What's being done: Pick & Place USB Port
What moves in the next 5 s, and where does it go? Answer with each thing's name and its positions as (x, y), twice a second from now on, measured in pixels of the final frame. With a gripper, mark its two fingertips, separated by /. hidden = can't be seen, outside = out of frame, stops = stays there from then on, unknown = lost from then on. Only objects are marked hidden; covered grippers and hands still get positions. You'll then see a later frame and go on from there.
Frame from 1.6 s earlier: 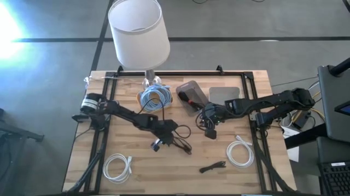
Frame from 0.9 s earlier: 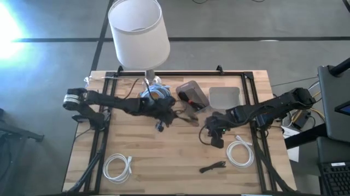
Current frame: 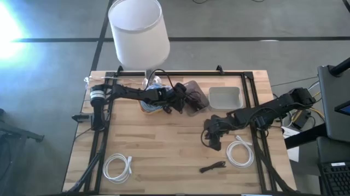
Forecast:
bundled black cable: (213, 167) (213, 167) (213, 167) (213, 167) (213, 167) (213, 167) (211, 164) (205, 144) (196, 112) (192, 99) (192, 99)
robot's left gripper: (181, 97)/(181, 98) (181, 90)/(179, 93) (182, 101)/(181, 104) (177, 100)/(176, 103) (176, 108)/(175, 112) (176, 112)/(175, 116) (176, 112)/(175, 116) (174, 111)/(173, 114) (169, 108)/(167, 112) (166, 114)/(165, 117) (165, 116)/(164, 119)
robot's right gripper: (205, 139)/(206, 137) (202, 138)/(202, 137) (196, 130)/(196, 128) (196, 135)/(196, 131) (207, 163)/(206, 157) (212, 170)/(211, 164) (211, 166)/(210, 163) (199, 152)/(199, 150) (197, 100)/(198, 99) (193, 96)/(194, 94) (191, 98)/(194, 95)

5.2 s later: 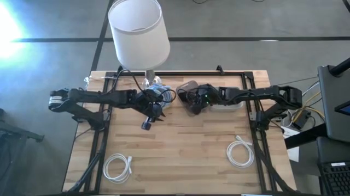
coiled white cable: (240, 153) (240, 153) (240, 153) (240, 153) (241, 153) (238, 148) (227, 133) (221, 114) (223, 94) (227, 93) (225, 95)
robot's right gripper: (191, 101)/(194, 98) (203, 122)/(206, 118) (224, 155)/(229, 152) (226, 159)/(231, 156) (227, 159)/(232, 156) (227, 155)/(229, 155) (218, 144)/(219, 144) (213, 126)/(213, 126) (213, 104)/(214, 103) (217, 100)/(218, 99) (214, 102)/(216, 100)

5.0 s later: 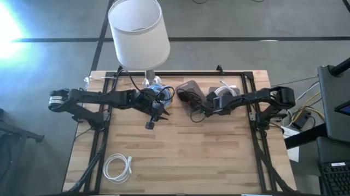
coiled white cable: (117, 168) (117, 168) (117, 168) (117, 168) (117, 168) (117, 168) (123, 163) (134, 153) (149, 138) (162, 121) (166, 114)
robot's left gripper: (169, 115)/(168, 118) (169, 115)/(168, 118) (164, 121)/(162, 125) (148, 138)/(147, 141) (137, 147)/(137, 151) (126, 159)/(125, 162) (128, 157)/(126, 161) (140, 142)/(139, 145) (151, 135)/(151, 135) (160, 113)/(160, 114) (162, 105)/(162, 105)
robot's right gripper: (214, 102)/(216, 100) (210, 100)/(214, 97) (207, 105)/(211, 102) (206, 109)/(210, 105) (207, 118)/(210, 114) (207, 119)/(210, 115) (207, 119)/(210, 115) (206, 119)/(208, 115) (189, 115)/(190, 112) (182, 115)/(184, 112) (182, 117)/(183, 115)

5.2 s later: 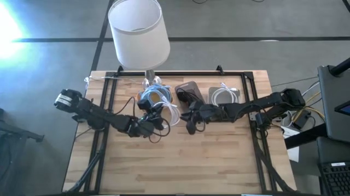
coiled white cable: (167, 113) (169, 113) (168, 113) (171, 112) (174, 111) (186, 108) (210, 98) (218, 96) (218, 97) stops
robot's left gripper: (162, 104)/(162, 105) (164, 103)/(165, 104) (164, 102)/(165, 103) (168, 103)/(169, 104) (170, 103)/(170, 104) (171, 103)/(172, 105) (168, 95)/(171, 100) (168, 93)/(170, 97) stops
robot's right gripper: (181, 117)/(181, 115) (179, 117)/(181, 114) (178, 116)/(179, 113) (177, 115)/(179, 112) (179, 114)/(179, 114) (190, 110)/(190, 110) (217, 101)/(217, 100) (223, 99)/(223, 98) (218, 100)/(218, 100) (220, 96)/(221, 95) (227, 91)/(229, 90)

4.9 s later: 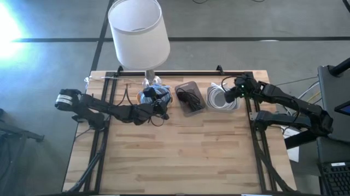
robot's left gripper: (167, 92)/(170, 96) (167, 91)/(170, 95) (162, 102)/(163, 107) (150, 104)/(151, 109) (142, 103)/(144, 108) (139, 107)/(140, 112) stops
robot's right gripper: (230, 89)/(232, 88) (216, 89)/(216, 88) (212, 98)/(213, 97) (213, 98)/(214, 97) (217, 101)/(218, 99) (218, 106)/(218, 105) stops

